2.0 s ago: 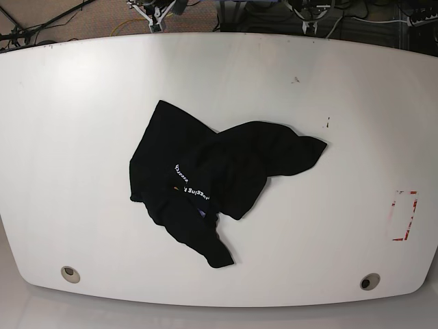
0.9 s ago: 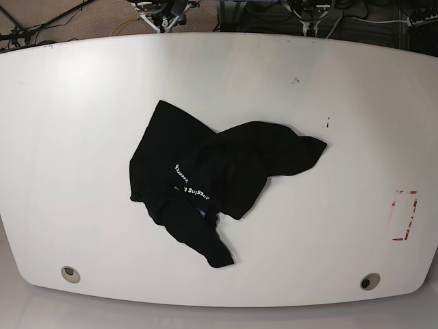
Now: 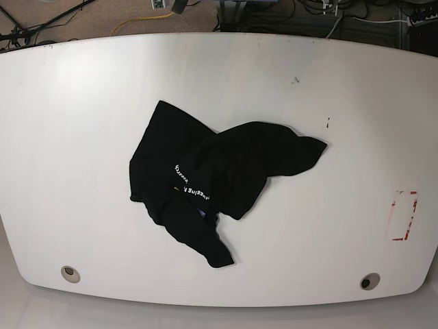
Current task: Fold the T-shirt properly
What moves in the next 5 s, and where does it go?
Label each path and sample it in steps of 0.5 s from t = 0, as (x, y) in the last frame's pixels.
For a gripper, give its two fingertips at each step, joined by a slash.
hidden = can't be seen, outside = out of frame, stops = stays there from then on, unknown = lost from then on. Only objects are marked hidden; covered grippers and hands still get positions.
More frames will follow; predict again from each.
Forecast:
robot's left gripper: outside outside (338, 2)/(329, 0) (348, 30)/(339, 29) (354, 46)/(335, 45) (356, 54)/(337, 52) (358, 60)/(338, 58) (358, 64)/(339, 62) (353, 70)/(334, 68) (355, 91)/(336, 90) (359, 142)/(334, 145)
robot's right gripper: outside outside (150, 8)/(142, 9) (137, 61)/(129, 62) (153, 121)/(136, 125) (149, 173)/(129, 180) (155, 190)/(137, 201) (184, 177)/(170, 195) (184, 192)/(171, 205) (174, 211)/(172, 213) (174, 213)/(172, 215)

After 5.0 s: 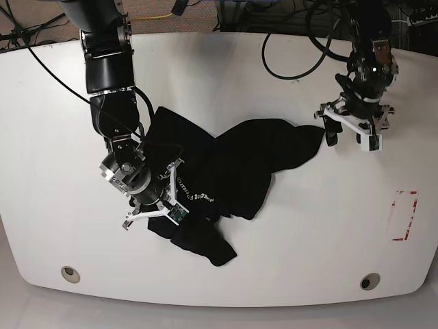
black printed T-shirt: (214, 176) (214, 176) (212, 175) (212, 204) (242, 263) (259, 254) (267, 201) (278, 168) (285, 140) (287, 123) (289, 116)
robot's left gripper: (359, 142)/(334, 145) (333, 147)/(310, 147) (308, 149)/(307, 148) (348, 182)/(347, 182) (384, 244)/(383, 244) (407, 285)/(406, 285) (385, 200)/(384, 199) (393, 126)/(392, 126) (412, 102)/(411, 102) (422, 89)/(421, 89) (425, 90)/(418, 88)
robot's right gripper: (174, 213)/(172, 215) (175, 214)/(172, 217) (177, 213)/(174, 215) (159, 256)/(156, 258) (150, 320)/(147, 322) outside (137, 234)/(134, 236) (140, 157)/(137, 158) (127, 117)/(124, 118) (115, 93)/(113, 93) (119, 88)/(107, 89)

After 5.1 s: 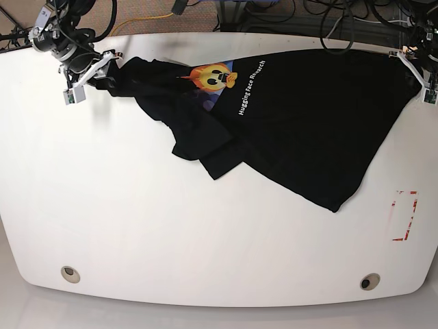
black printed T-shirt: (289, 115) (289, 115) (289, 115) (290, 116) (291, 117) (295, 126) (298, 154) (284, 216) (269, 272) (263, 227) (257, 182)
robot's left gripper: (428, 91)/(414, 88) (426, 121)/(402, 116) (412, 168)/(385, 168) (376, 191)/(351, 190) (354, 198)/(335, 196) (353, 196)/(352, 196) (382, 229)/(382, 229) (415, 271)/(414, 271) outside (426, 241)/(425, 241) (408, 173)/(408, 173)
robot's right gripper: (118, 88)/(107, 90) (124, 90)/(117, 91) (129, 89)/(126, 90) (127, 98)/(125, 99) (126, 104)/(124, 104) (124, 119)/(121, 120) (119, 169)/(117, 169) (92, 248)/(90, 248) (70, 324)/(68, 324) (90, 226)/(89, 226) (106, 160)/(105, 160)

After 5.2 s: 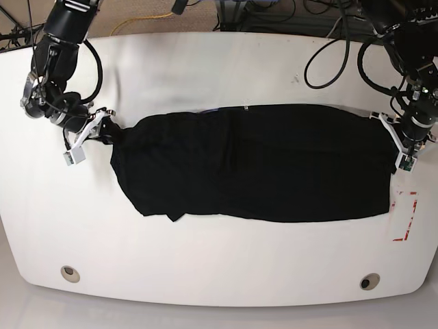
robot's left gripper: (399, 159)/(398, 159) (394, 136)/(393, 136) (393, 137)/(392, 137) (393, 136)/(392, 136) (393, 136)/(392, 136) (393, 137)/(392, 137) (392, 137)/(392, 137) (393, 143)/(392, 143) stops
robot's right gripper: (119, 144)/(116, 145) (131, 108)/(114, 113) (163, 99)/(143, 114) (174, 99)/(157, 114) (156, 122)/(141, 134) (156, 124)/(143, 134) (130, 155)/(129, 155) (82, 164)/(81, 164) (93, 162)/(75, 163) (145, 156)/(127, 163) (171, 174)/(152, 184)

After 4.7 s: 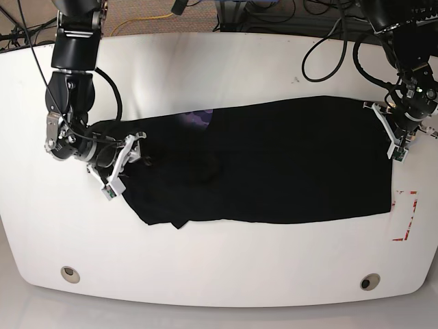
black printed T-shirt: (256, 164) (256, 164) (256, 165) (258, 167) (259, 167) (260, 166) (260, 166) (261, 166) (263, 165) (263, 141) (261, 121)
robot's left gripper: (389, 144)/(389, 144) (390, 144)/(389, 144) (390, 148)/(390, 148) (399, 151)/(399, 151) (399, 143)/(398, 143) (423, 145)/(402, 141) (413, 136)/(392, 132) (397, 126)/(382, 123) (389, 125)/(387, 125) (395, 104)/(393, 103) (397, 87)/(390, 85)
robot's right gripper: (156, 164)/(138, 173) (181, 171)/(165, 180) (173, 199)/(172, 200) (172, 212)/(171, 213) (177, 209)/(174, 210) (156, 205)/(131, 214) (118, 156)/(92, 162) (126, 131)/(105, 134) (129, 129)/(121, 130) (116, 111)/(115, 111) (105, 81)/(103, 81)

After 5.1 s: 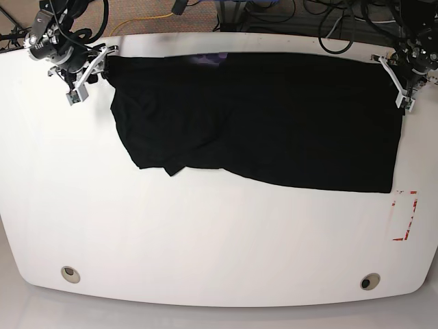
black printed T-shirt: (260, 117) (256, 124) (252, 129) (252, 129) (252, 129) (252, 129) (252, 129) (251, 131) stops
robot's left gripper: (399, 88)/(388, 84) (399, 108)/(382, 100) (403, 114)/(385, 107) (395, 119)/(377, 113) (396, 117)/(378, 110) (405, 115)/(387, 109) (414, 125)/(396, 121) (426, 151)/(400, 156) (400, 170)/(376, 175) (395, 181)/(377, 187) (382, 185)/(382, 185)
robot's right gripper: (108, 80)/(98, 83) (110, 118)/(84, 124) (94, 122)/(68, 129) (101, 140)/(76, 145) (133, 191)/(111, 193) (149, 192)/(128, 195) (162, 192)/(158, 193) (160, 200)/(159, 200) (160, 201)/(159, 201) (159, 201)/(158, 201) (156, 216)/(155, 217)

